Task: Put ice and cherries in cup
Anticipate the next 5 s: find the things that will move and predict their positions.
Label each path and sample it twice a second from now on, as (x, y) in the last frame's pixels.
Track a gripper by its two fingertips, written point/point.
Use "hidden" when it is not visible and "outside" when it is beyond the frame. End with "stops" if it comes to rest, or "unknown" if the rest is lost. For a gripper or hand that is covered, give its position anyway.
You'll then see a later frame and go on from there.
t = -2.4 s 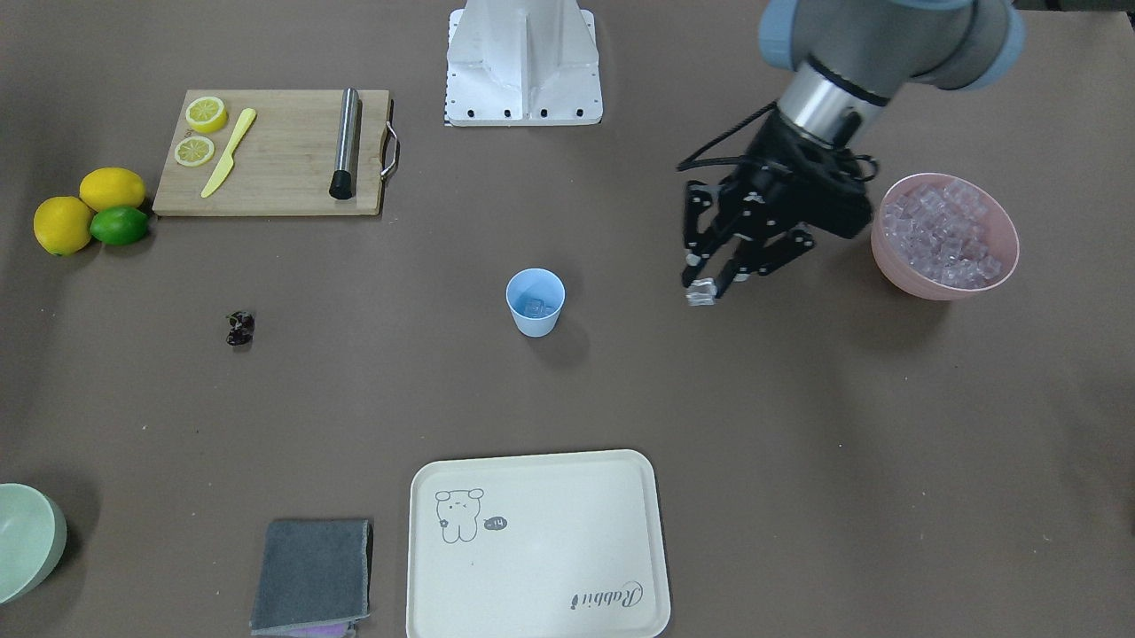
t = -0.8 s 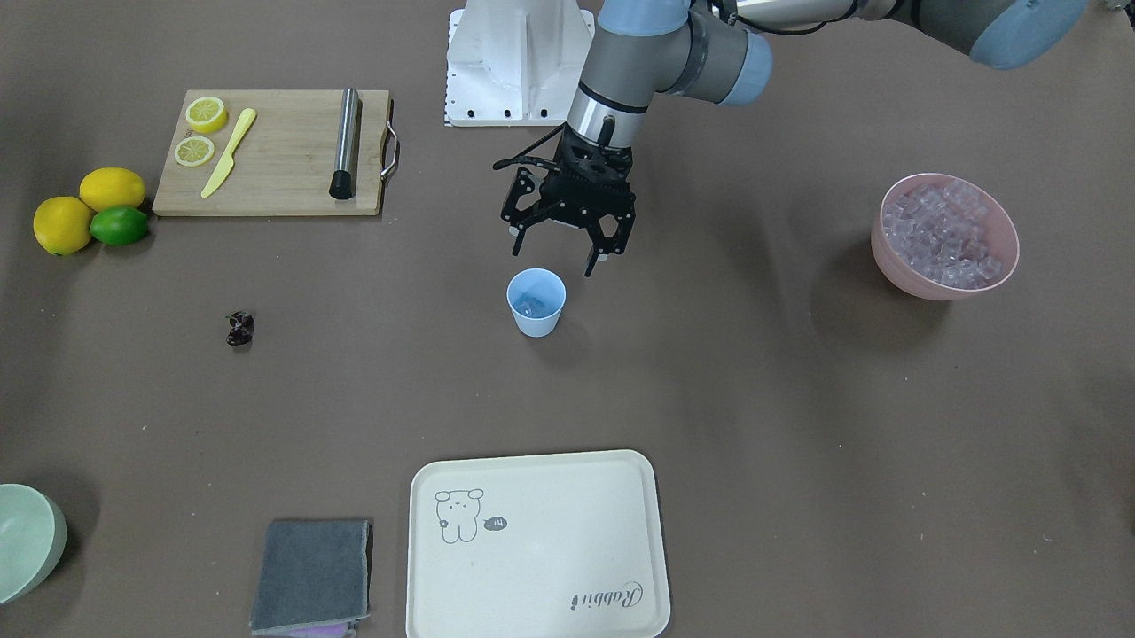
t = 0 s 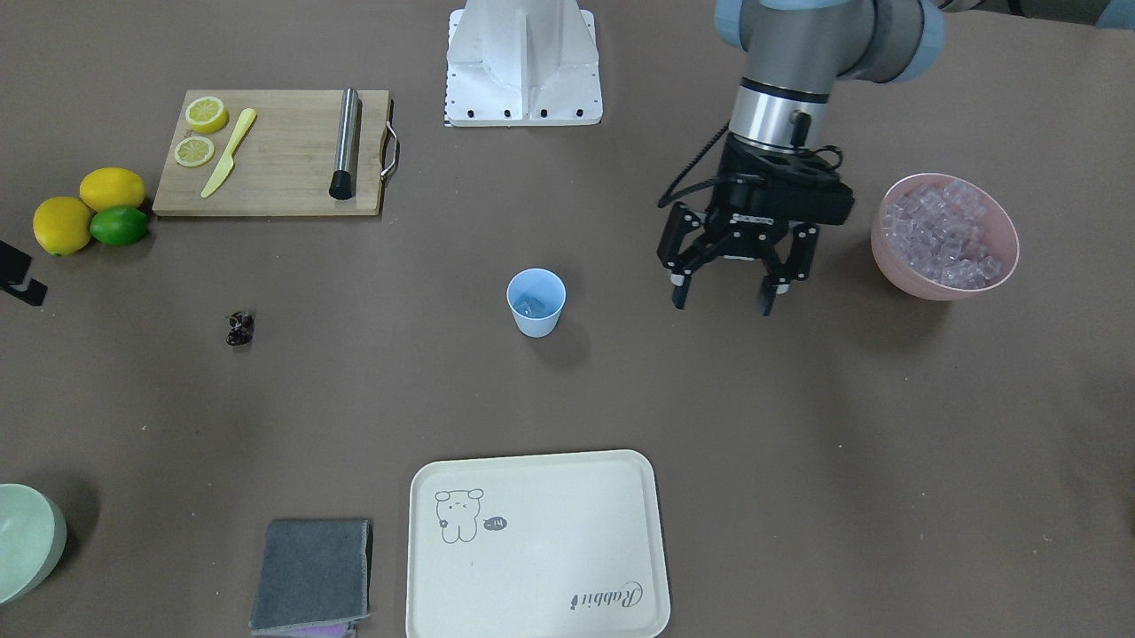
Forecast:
dark cherries: (239, 328) (239, 328) (239, 328) (239, 328) (239, 328) (239, 328) (239, 328) (279, 319) (326, 309) (373, 299) (465, 270)
robot's left gripper: (755, 310)/(678, 303) (1015, 327)/(929, 320) outside/(1089, 287) outside/(1099, 282) stops
robot's right gripper: (43, 294)/outside (226, 314)/(152, 318) (272, 331)/(206, 335) (256, 323)/(191, 325) (264, 316)/(201, 318) (260, 316)/(215, 316) (256, 314)/(221, 314) (243, 317)/(242, 317) (238, 315)/(237, 315) (333, 294)/(331, 294) (483, 251)/(482, 251)

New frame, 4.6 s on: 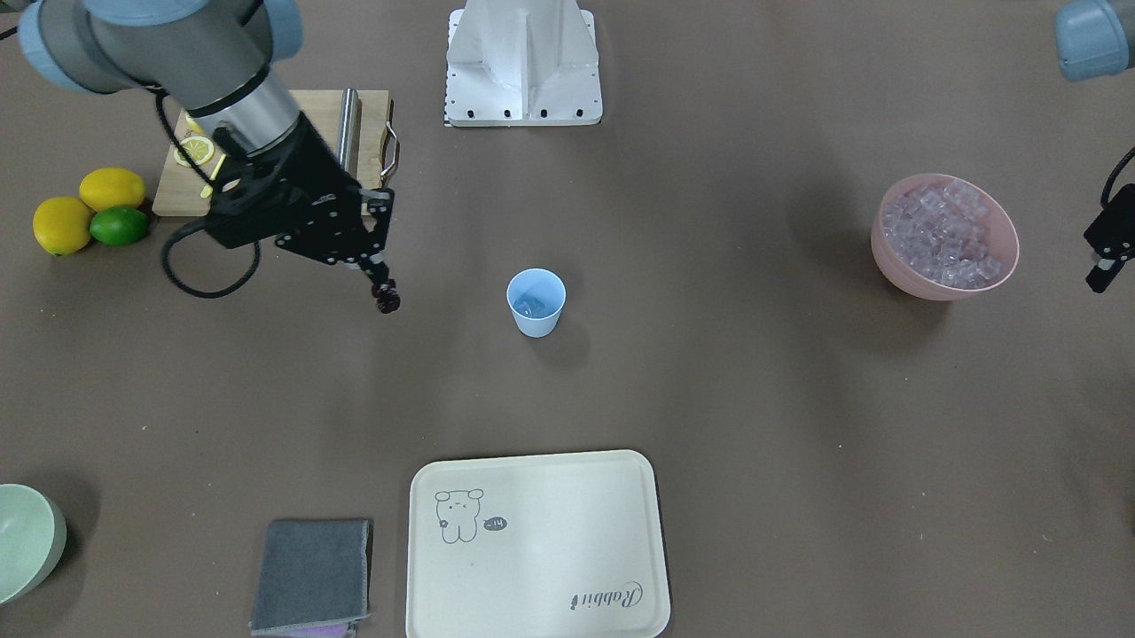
dark cherries: (385, 296) (492, 261) (515, 270) (526, 285) (537, 300) stops
robot's left gripper: outside/(1097, 286) outside/(1100, 286) outside/(1102, 285) outside/(1108, 286) outside/(1109, 287) outside/(1121, 288) outside outside stops
robot's right gripper: (378, 281)/(377, 281) (500, 246)/(499, 246) (538, 250)/(537, 251) (540, 265)/(539, 265) (547, 268)/(529, 273) (510, 241)/(439, 254) (132, 241)/(36, 253) outside outside outside outside

